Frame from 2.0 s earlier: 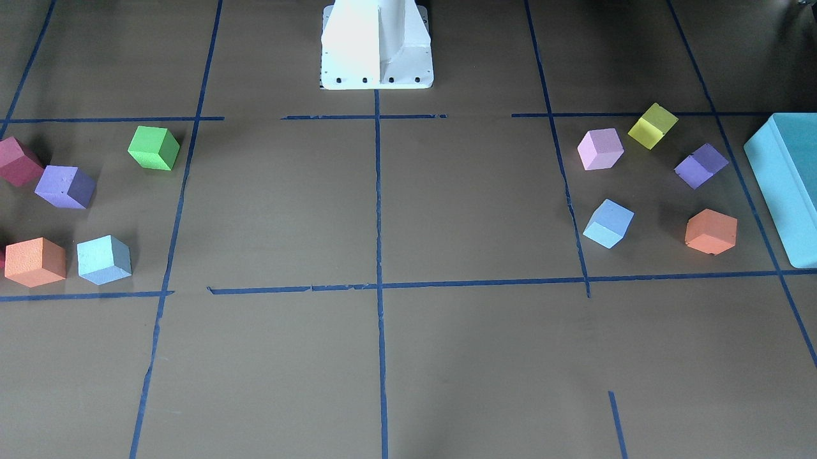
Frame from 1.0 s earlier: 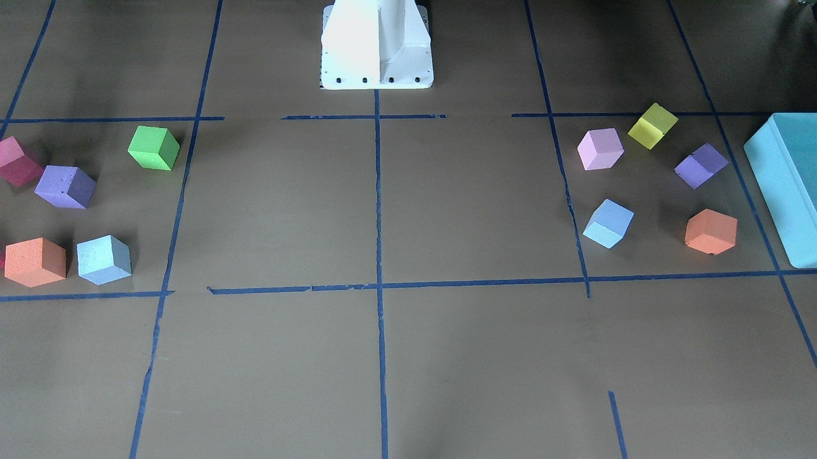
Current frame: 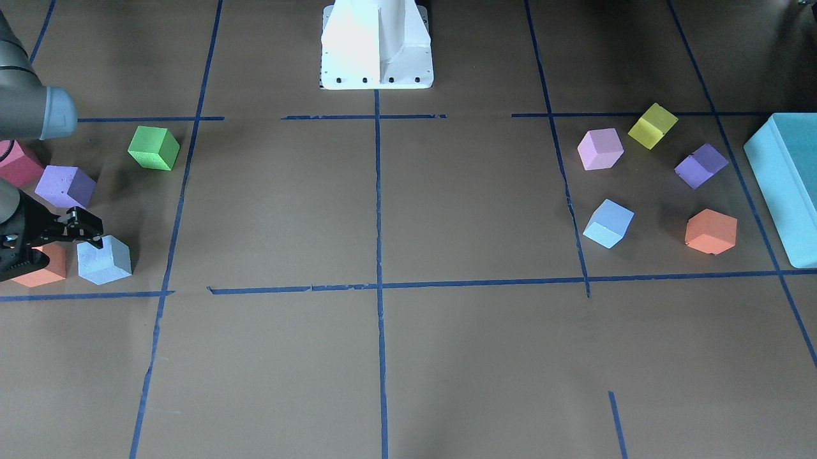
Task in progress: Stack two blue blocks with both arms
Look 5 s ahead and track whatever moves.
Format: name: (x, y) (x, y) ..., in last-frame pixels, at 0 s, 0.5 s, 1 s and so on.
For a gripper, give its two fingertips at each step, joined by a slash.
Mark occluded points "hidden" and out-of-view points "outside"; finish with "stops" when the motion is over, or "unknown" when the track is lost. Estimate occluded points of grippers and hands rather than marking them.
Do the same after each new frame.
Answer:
light blue block: (103, 259) (103, 259) (104, 259) (111, 263) (153, 265) (241, 262) (293, 254) (345, 245) (388, 238) stops
robot's right gripper: (101, 246)/(49, 262) (114, 249)/(63, 265) (117, 250)/(68, 266) (123, 253)/(87, 265) (151, 261)/(124, 270) (276, 254)/(249, 258) (381, 239)/(355, 240) (403, 234)/(373, 234) (410, 230)/(361, 232) (298, 249)/(241, 257) (56, 235)/outside

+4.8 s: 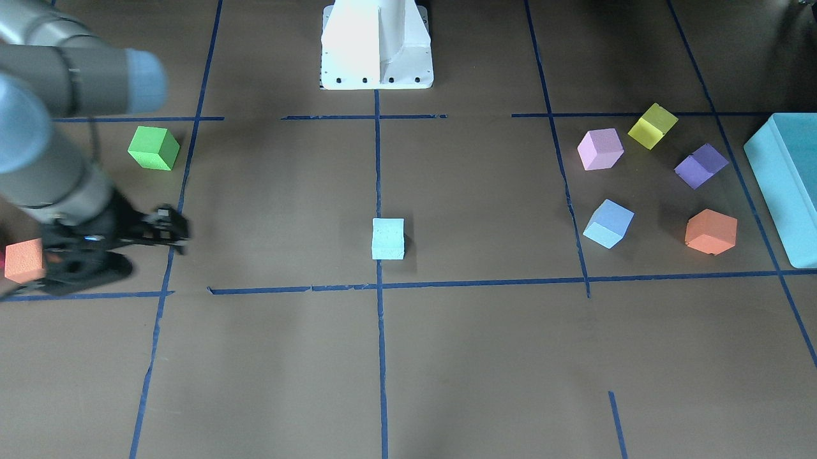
light blue block: (609, 223) (609, 223) (609, 223) (609, 223) (609, 223) (609, 223) (604, 224) (568, 229) (532, 234) (492, 236) (445, 234)
robot's left gripper: outside outside (783, 173)/(732, 155) (685, 195)/(639, 178) (648, 218)/(605, 199) (636, 219)/(595, 201) (627, 226)/(588, 208) (610, 229)/(585, 218) (579, 237)/(553, 226) (488, 234)/(459, 228) (408, 234)/(381, 231)
robot's right gripper: (184, 251)/(122, 267) outside outside stops

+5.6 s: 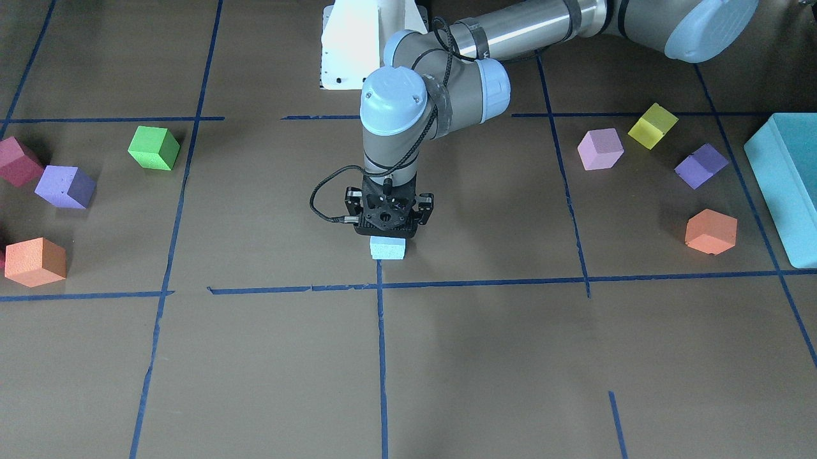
robot's left gripper: (406, 230)/(371, 227) (407, 222)/(364, 217) (440, 204)/(389, 197) (594, 204)/(542, 189) (780, 176)/(726, 160) outside/(797, 143) outside/(809, 132) outside stops

